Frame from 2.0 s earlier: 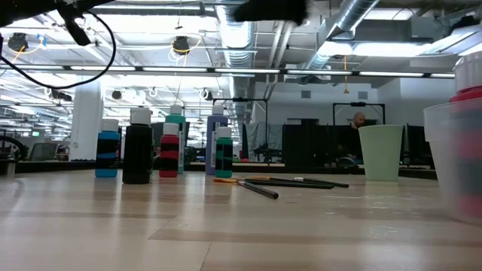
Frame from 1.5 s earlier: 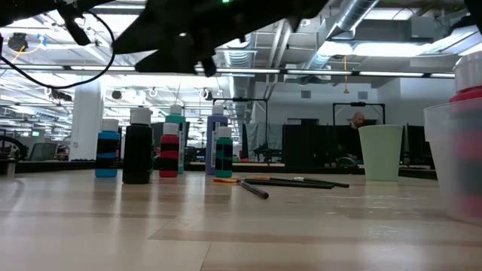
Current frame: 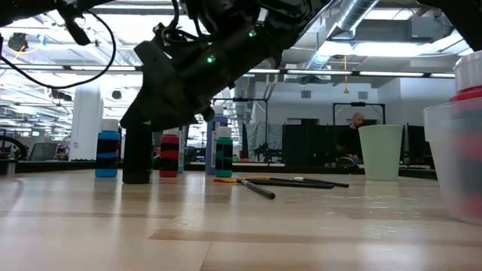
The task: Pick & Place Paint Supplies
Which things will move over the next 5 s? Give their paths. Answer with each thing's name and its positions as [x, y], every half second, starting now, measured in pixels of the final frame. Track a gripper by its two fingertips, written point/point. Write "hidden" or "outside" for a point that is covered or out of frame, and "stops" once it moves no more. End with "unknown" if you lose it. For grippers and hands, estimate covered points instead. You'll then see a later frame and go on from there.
black paint bottle: [138, 147] [154, 85] [170, 23] hidden hidden hidden hidden hidden hidden hidden hidden
robot's right gripper: [122, 124]/[142, 130] [128, 123]/[137, 126] [149, 26]/[156, 36] outside outside outside outside outside outside outside outside

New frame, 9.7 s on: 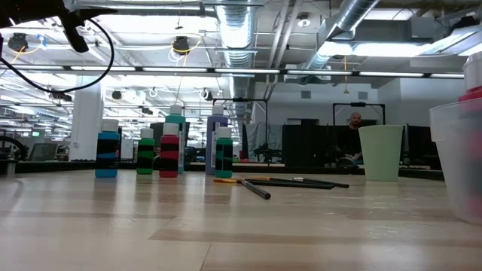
blue paint bottle with black tape: [108, 149] [108, 149] [108, 149] [108, 149] [108, 149] [108, 149] [108, 149] [109, 138] [118, 85] [143, 3] hidden
red paint bottle with black tape: [169, 151] [169, 151] [169, 151] [169, 151] [169, 151] [176, 154] [205, 166] [211, 169] stops
robot's right gripper: outside outside outside [93, 38]/[120, 54] [94, 94]/[121, 103] [96, 108]/[122, 115] [95, 123]/[122, 130] [101, 125]/[120, 131] [99, 117]/[108, 122] outside outside

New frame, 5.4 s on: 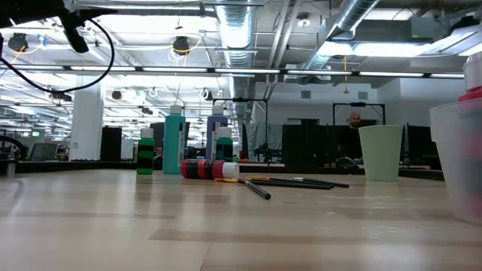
robot's right gripper: outside outside outside outside outside outside outside outside outside [281, 3]/[288, 26] [212, 123]/[223, 130]

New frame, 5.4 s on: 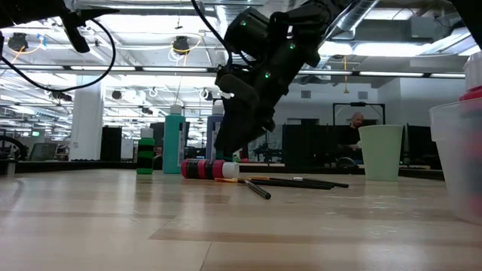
red paint bottle with black tape: [209, 169] [209, 169] [209, 165] [209, 141] [288, 32] [440, 11] hidden hidden hidden hidden hidden
clear plastic bin: [463, 161] [463, 161] [463, 161] [463, 161] [463, 161] [463, 161] [463, 161] [463, 161] [463, 161] [458, 161] [450, 161]
robot's right gripper: [215, 148]/[226, 152] [219, 174]/[230, 174] [223, 174]/[229, 174] [225, 144]/[229, 146] [297, 3]/[303, 20] outside outside outside outside outside outside

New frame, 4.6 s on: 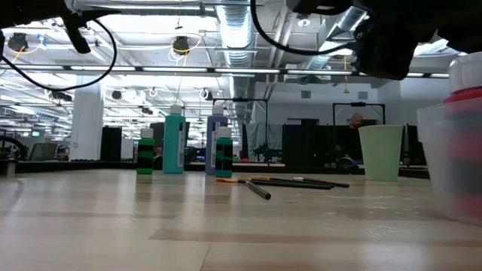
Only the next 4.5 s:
red paint bottle with black tape: hidden hidden [480, 125] [468, 124] [455, 120] [442, 130] hidden hidden hidden hidden
clear plastic bin: [457, 161] [448, 161] [446, 161] [439, 162] [434, 162] [430, 162] stops
robot's left gripper: outside outside outside outside outside outside outside [120, 3]/outside [122, 6]/outside outside
robot's right gripper: outside outside outside outside [447, 71]/[471, 74] [433, 90]/[458, 93] [427, 105]/[452, 108] [407, 101]/[451, 110] [342, 36]/[378, 57] [227, 10]/[242, 32]

